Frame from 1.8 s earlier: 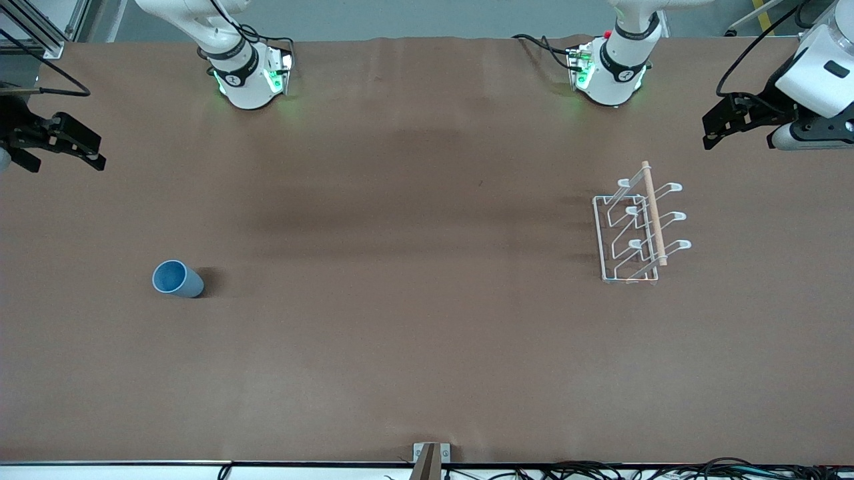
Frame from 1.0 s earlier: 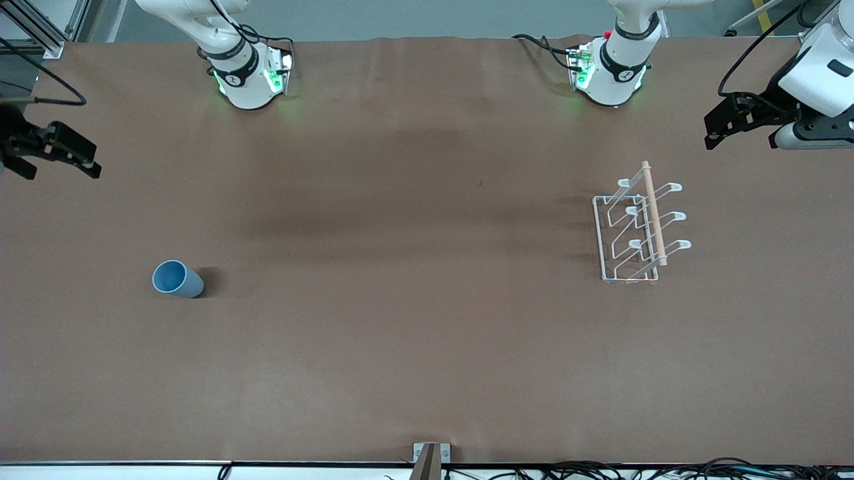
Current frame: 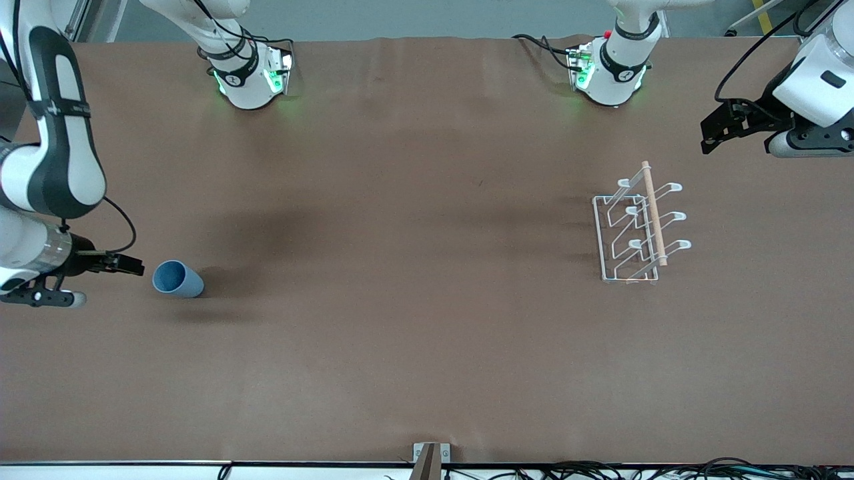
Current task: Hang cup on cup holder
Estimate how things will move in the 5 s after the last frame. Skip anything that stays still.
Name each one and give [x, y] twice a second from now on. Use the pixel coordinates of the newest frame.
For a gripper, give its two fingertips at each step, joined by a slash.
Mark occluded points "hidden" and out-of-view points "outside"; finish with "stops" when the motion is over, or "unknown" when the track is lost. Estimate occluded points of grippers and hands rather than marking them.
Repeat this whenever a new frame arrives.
blue cup: [177, 279] [179, 279] [180, 279] [188, 277] [200, 254] [258, 219] [301, 188] [344, 156] [373, 134] [380, 127] [384, 123]
robot's left gripper: [709, 148]/[768, 146] [707, 150]/[765, 149] [706, 151]/[763, 150] [705, 152]/[762, 151] [702, 152]/[759, 152] [670, 151]/[723, 156] [518, 121]/[567, 147] [430, 103]/[468, 141] [405, 98]/[433, 140] [394, 89]/[418, 133] [382, 105]/[403, 148]
robot's right gripper: [97, 267]/[138, 270] [128, 274]/[164, 276] [151, 276]/[176, 278] [176, 277]/[177, 277] [188, 257]/[189, 257] [248, 224]/[249, 224] [316, 190]/[317, 190] [360, 160]/[361, 159] [370, 140]/[371, 139] [376, 137]/[377, 136] [385, 128]/[386, 126]

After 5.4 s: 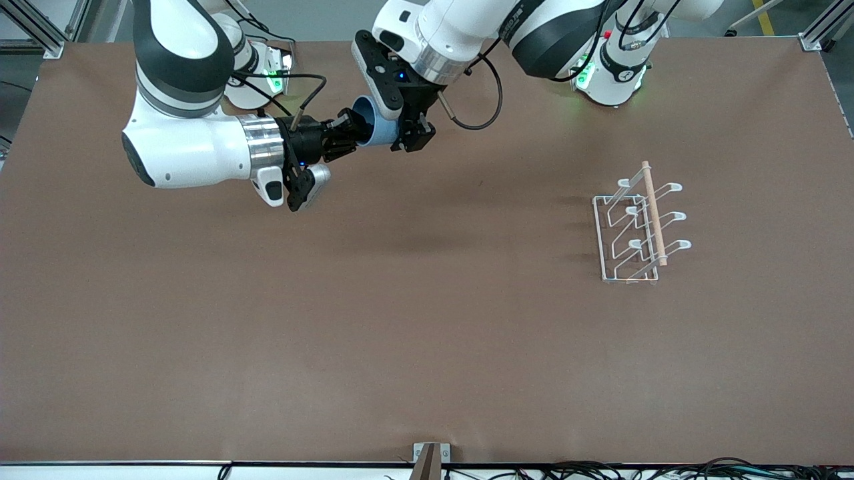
blue cup: [384, 123] [423, 144] [509, 167] [621, 190] [665, 208] [660, 221] [657, 233] [655, 236] [632, 244] hidden hidden
robot's left gripper: [379, 112]/[395, 146] [399, 125]/[417, 159] [516, 157]/[540, 187] [630, 175]/[653, 206] [678, 199]/[692, 233] [676, 215]/[682, 249] [666, 216]/[671, 249] [663, 220]/[670, 251] [656, 222]/[666, 256] [663, 232]/[686, 265] [637, 241]/[681, 261]
robot's right gripper: [383, 130]/[385, 129] [370, 144]/[385, 126] [263, 199]/[292, 183] [122, 208]/[168, 200] [46, 172]/[108, 170] [43, 156]/[104, 156] [41, 161]/[100, 163] stops

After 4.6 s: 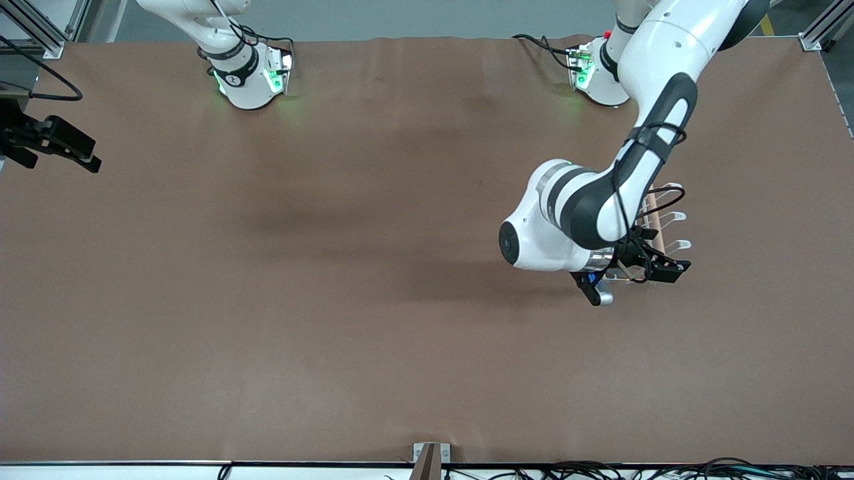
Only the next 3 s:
robot's left gripper: [661, 234]/[691, 263] [639, 247]/[690, 263] [648, 214]/[711, 224] [705, 169]/[774, 173] [721, 135]/[784, 134] [713, 128]/[772, 124] [711, 137]/[770, 134]

